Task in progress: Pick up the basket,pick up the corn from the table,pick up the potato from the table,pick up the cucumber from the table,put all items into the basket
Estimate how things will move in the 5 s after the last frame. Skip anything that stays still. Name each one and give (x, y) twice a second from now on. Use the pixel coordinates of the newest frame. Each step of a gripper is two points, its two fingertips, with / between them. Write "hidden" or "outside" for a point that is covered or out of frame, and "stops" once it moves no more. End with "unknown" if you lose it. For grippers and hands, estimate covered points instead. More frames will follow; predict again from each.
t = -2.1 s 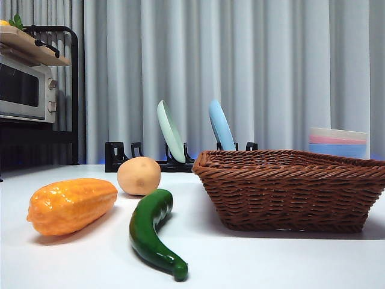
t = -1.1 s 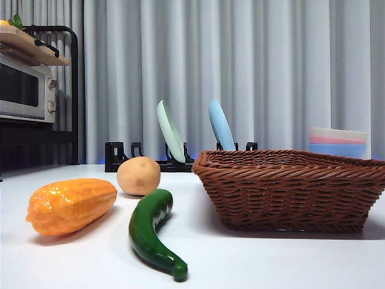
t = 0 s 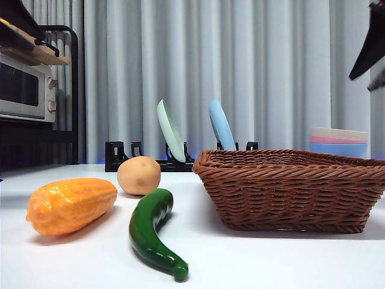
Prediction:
brown wicker basket: (292, 189) (293, 189) (301, 183) (306, 130) (306, 114) (302, 111) (258, 114) (243, 115) (253, 113) (258, 112) (259, 112)
tan potato: (139, 176) (139, 176) (139, 176) (139, 176) (139, 176) (134, 109) (183, 54) (212, 89) (214, 100) (215, 104) (215, 104)
left gripper: (34, 49)/(46, 39) (27, 59)/(57, 28) (28, 71)/(63, 36) (92, 118)/(135, 98) (123, 173)/(166, 167) (115, 113)/(157, 107) (161, 62)/(209, 53) (178, 65)/(231, 47) (57, 40)/(105, 22) (18, 97)/(65, 92) (44, 192)/(99, 199)
right gripper: (350, 79)/(368, 90) (319, 134)/(364, 157) (320, 153)/(334, 159) (322, 104)/(329, 106) (325, 89)/(331, 91) (322, 86)/(329, 89) (279, 93)/(286, 95) (265, 93)/(272, 96) (275, 93)/(282, 95) (280, 92)/(287, 95) (281, 92)/(287, 95)

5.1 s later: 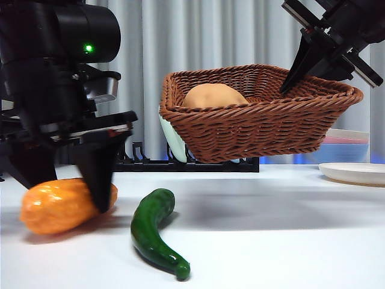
brown wicker basket: (259, 112) (259, 112) (254, 116) (242, 116) (250, 109) (277, 105) (280, 104) (277, 104) (263, 104) (246, 105) (233, 131)
tan potato: (215, 104) (215, 104) (209, 107) (197, 105) (207, 101) (235, 98) (239, 97) (235, 97) (220, 93) (203, 89) (193, 115)
orange corn cob: (67, 205) (62, 1) (189, 46) (196, 95) (208, 93) (238, 92) (241, 90) (237, 90) (222, 89) (207, 88) (199, 112)
green cucumber: (152, 233) (152, 233) (152, 233) (152, 233) (152, 233) (152, 233) (145, 227) (128, 212) hidden (245, 67) (233, 122)
left gripper: (47, 204)/(103, 213) outside (170, 49)/(211, 46) (179, 95)/(223, 89) outside (97, 110)/(174, 84) (127, 221)/(189, 218) (129, 211)/(152, 211) outside (233, 66)/(255, 63) outside
right gripper: (281, 92)/(288, 95) (280, 92)/(287, 95) (276, 96)/(283, 98) (263, 93)/(270, 95) (272, 89)/(279, 91) (300, 88)/(306, 90) (303, 87)/(309, 90) (299, 87)/(306, 90) (285, 86)/(292, 89) (271, 86)/(277, 88) (262, 109)/(270, 112)

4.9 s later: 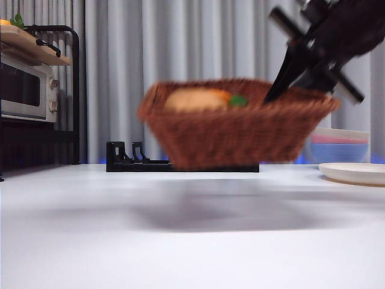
brown wicker basket: (237, 123) (206, 184) (204, 188) stops
tan potato: (196, 108) (171, 166) (169, 170) stops
orange corn cob: (201, 104) (183, 168) (182, 172) stops
green cucumber: (235, 114) (216, 178) (215, 182) stops
right gripper: (264, 102)/(271, 105) (244, 159)/(261, 163) (275, 41)/(297, 57) outside outside outside outside outside outside outside outside

